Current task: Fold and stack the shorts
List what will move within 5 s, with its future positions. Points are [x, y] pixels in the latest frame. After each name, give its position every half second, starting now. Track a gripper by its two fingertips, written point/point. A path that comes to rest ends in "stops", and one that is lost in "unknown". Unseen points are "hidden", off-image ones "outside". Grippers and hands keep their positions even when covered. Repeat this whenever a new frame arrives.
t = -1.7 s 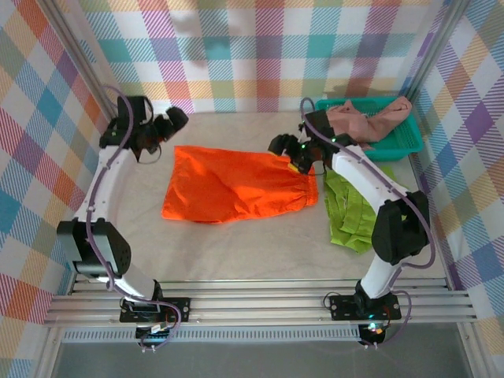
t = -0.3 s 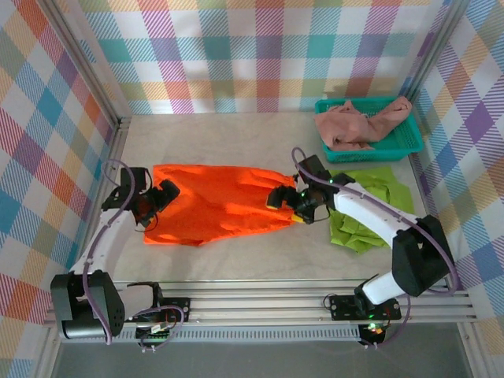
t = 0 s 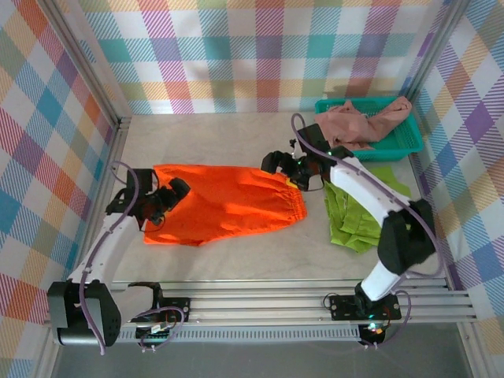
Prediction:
orange shorts: [219, 203] [220, 200] [220, 197] [220, 198] [220, 198] [220, 197] [220, 195] [220, 195] [227, 197] [240, 198] [249, 199]
robot's left gripper: [167, 210]/[186, 190] [178, 235]/[197, 217] [177, 228]/[196, 211] [171, 207]/[191, 189] [176, 231]/[197, 214] [178, 230]/[198, 213] [178, 229]/[198, 212] [177, 230]/[197, 213] [171, 222]/[192, 205] [171, 224]/[193, 207] [181, 223]/[199, 208]
robot's right gripper: [265, 170]/[287, 181] [266, 167]/[285, 180] [272, 168]/[290, 182] [282, 160]/[302, 171] [291, 192]/[312, 202] [286, 196]/[303, 207] [284, 195]/[295, 203] [290, 202]/[290, 203] [299, 190]/[300, 190] [313, 176]/[313, 175] [303, 167]/[304, 167]

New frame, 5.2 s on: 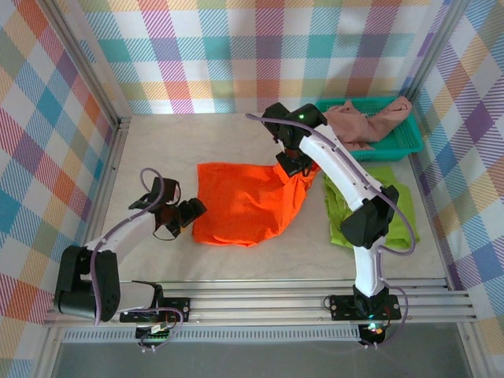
robot's left gripper: [187, 225]/[203, 212] [200, 226]/[205, 222] [219, 234]/[223, 232] [222, 232]/[226, 229] [223, 230]/[227, 228] [216, 231]/[225, 226] [191, 216]/[208, 202] [211, 189]/[228, 181] [246, 194]/[264, 196] [245, 200]/[254, 202] [240, 181]/[240, 181]
robot's right gripper: [301, 167]/[302, 166] [303, 163]/[304, 162] [296, 159]/[297, 158] [262, 180]/[263, 179] [239, 188]/[240, 188] [221, 199]/[228, 197] [238, 167]/[252, 167] [267, 191]/[283, 196] [297, 179]/[319, 190] [301, 183]/[324, 194] [302, 185]/[324, 196]

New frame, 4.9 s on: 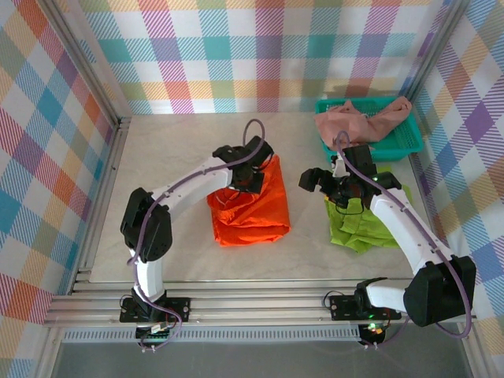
orange shorts: [250, 202] [238, 191] [238, 192] [238, 192] [238, 193] [238, 195] [239, 196] stops
robot's left gripper: [247, 186]/[248, 186] [207, 171]/[212, 170] [194, 158]/[218, 151] [229, 162]/[248, 149] [232, 171]/[250, 157] [211, 187]/[229, 173] [206, 182]/[224, 167] [203, 168]/[219, 152] [205, 177]/[221, 160] [204, 179]/[220, 162] [204, 181]/[220, 165]
robot's right gripper: [302, 184]/[324, 196] [300, 194]/[321, 206] [289, 199]/[309, 209] [247, 195]/[267, 199] [244, 196]/[262, 206] [248, 201]/[266, 214] [242, 205]/[263, 212] [199, 199]/[222, 192] [189, 213]/[211, 208] [181, 208]/[203, 203] [183, 220]/[204, 216]

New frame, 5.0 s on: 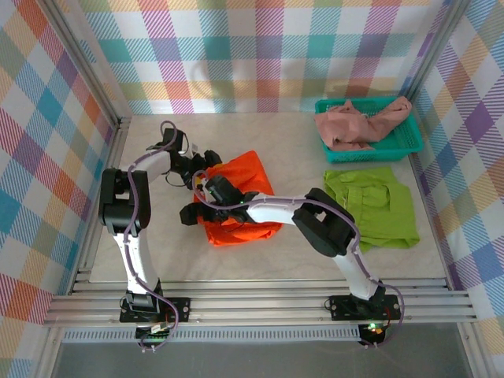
orange shorts: [238, 200] [237, 206] [237, 206] [237, 206] [237, 206] [237, 206] [237, 206] [240, 207] [253, 205] [274, 202] [304, 198]
robot's left gripper: [204, 182]/[220, 166] [200, 172]/[216, 157] [191, 164]/[208, 148] [209, 216]/[221, 207] [208, 220]/[220, 213] [208, 220]/[220, 212] [209, 220]/[220, 212] [209, 219]/[221, 212] [198, 213]/[219, 200] stops
robot's right gripper: [183, 220]/[203, 217] [180, 223]/[201, 219] [231, 192]/[255, 188] [261, 189]/[283, 191] [256, 192]/[274, 195] [251, 191]/[265, 196] [249, 193]/[262, 199] [248, 200]/[252, 202] [258, 193]/[259, 193] [286, 190]/[287, 189] [311, 180]/[312, 179]

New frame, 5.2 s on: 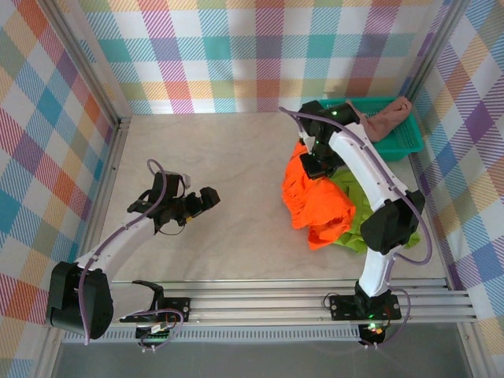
orange shorts: [317, 197] [343, 183] [364, 193] [368, 199] [371, 203] stops
pink shorts: [359, 125] [359, 125] [359, 125] [359, 125] [359, 125] [359, 125] [359, 125] [359, 125] [358, 124] [336, 119] [307, 111]
robot's right gripper: [318, 177]/[320, 176] [349, 166]/[351, 166] [372, 177]/[374, 177] [383, 182]/[405, 172] [342, 166]/[371, 172] [322, 199]/[342, 215] [335, 148]/[354, 166] [337, 120]/[348, 142] [333, 120]/[340, 139] [330, 132]/[332, 136] [333, 112]/[333, 112]

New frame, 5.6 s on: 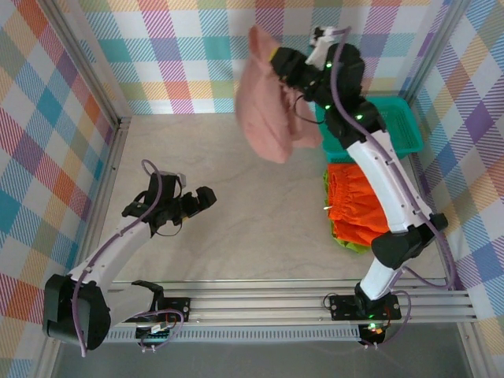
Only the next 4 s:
pink shorts: [273, 102] [232, 154] [198, 196] [198, 196] [198, 196] [198, 196] [206, 162] [219, 140] [235, 172]
robot's left gripper: [191, 211]/[212, 198] [177, 199]/[199, 187] [193, 194]/[218, 186] [198, 193]/[219, 188] [183, 179]/[206, 170] [187, 170]/[204, 162] [183, 138]/[184, 138] [161, 109]/[162, 109] [164, 123]/[173, 116]
robot's right gripper: [274, 53]/[279, 56] [241, 143]/[264, 144] [275, 178]/[303, 176] [258, 173]/[281, 180] [258, 176]/[263, 182] [258, 177]/[259, 178] [267, 149]/[268, 150] [305, 117]/[306, 117] [294, 140]/[295, 140]

